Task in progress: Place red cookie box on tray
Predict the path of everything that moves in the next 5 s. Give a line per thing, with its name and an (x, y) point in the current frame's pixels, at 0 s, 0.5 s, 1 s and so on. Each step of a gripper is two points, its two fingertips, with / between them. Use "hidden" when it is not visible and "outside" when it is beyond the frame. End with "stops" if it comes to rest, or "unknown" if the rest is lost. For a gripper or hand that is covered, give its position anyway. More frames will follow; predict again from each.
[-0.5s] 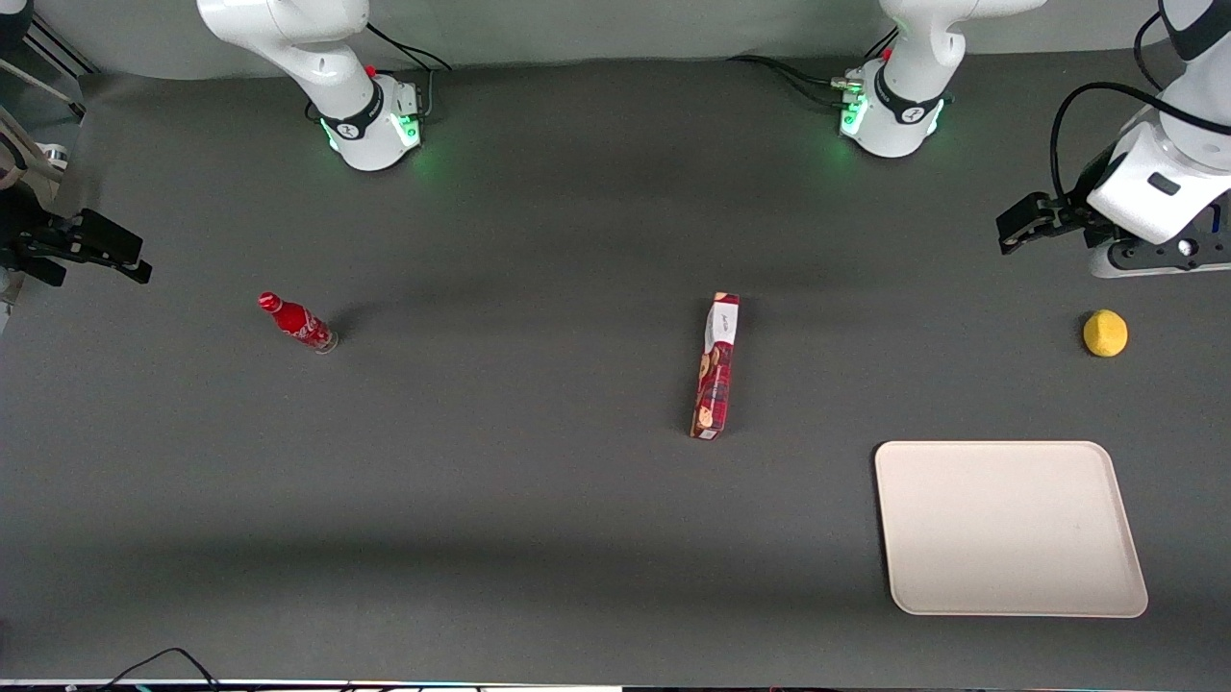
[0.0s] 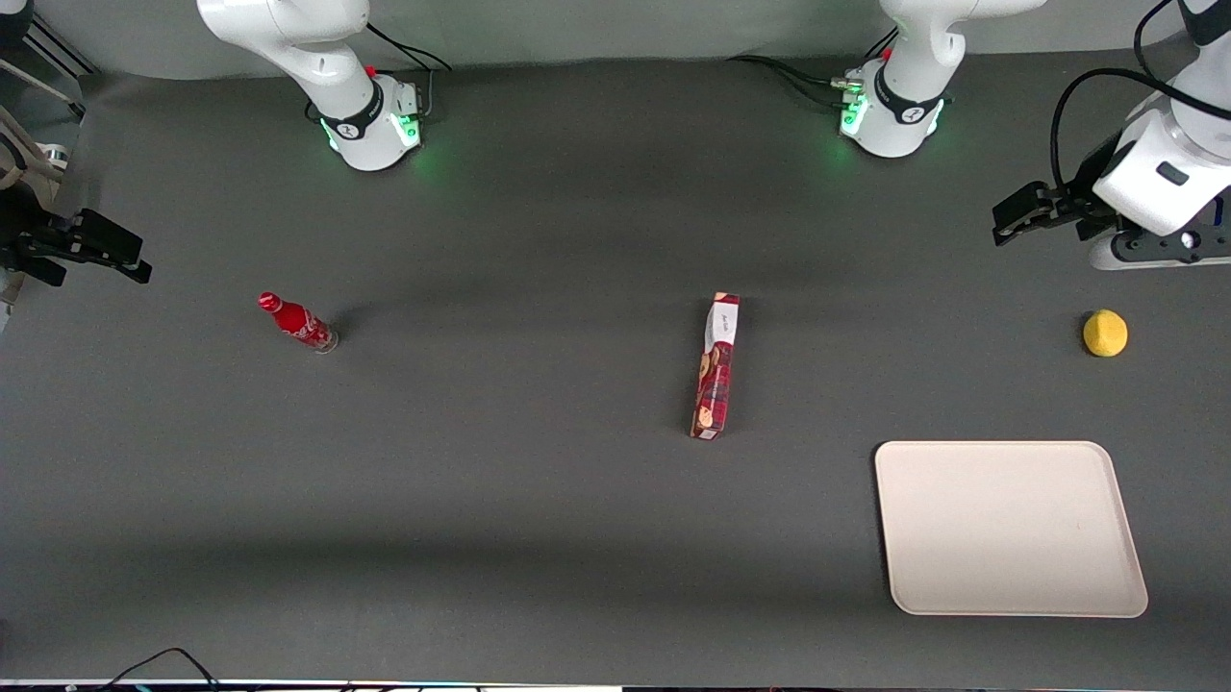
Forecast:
red cookie box: (716, 365) (716, 365) (716, 365) (716, 365) (716, 365) (714, 367) (758, 384) (892, 362) (1080, 349) (1120, 444) (1137, 497)
gripper: (998, 238)/(1076, 233) (936, 239)/(1006, 232) (774, 306)/(835, 293) (713, 361)/(765, 352) (690, 358)/(735, 353) (701, 354)/(715, 352) (733, 370)/(742, 368) (849, 351)/(861, 348) (1070, 323)/(1085, 319) (1163, 419)/(1178, 418) (1127, 484)/(1140, 485)

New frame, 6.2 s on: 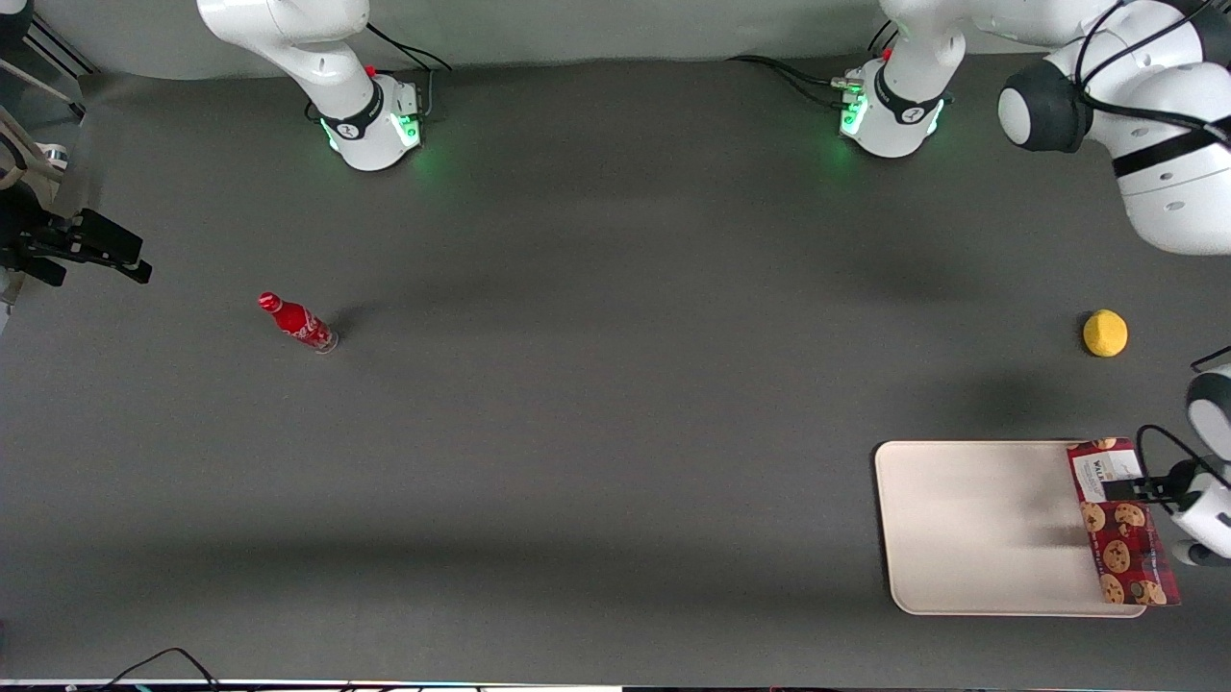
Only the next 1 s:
gripper: (1109, 491)/(1173, 490) (1162, 438)/outside (1135, 334)/(1216, 337)

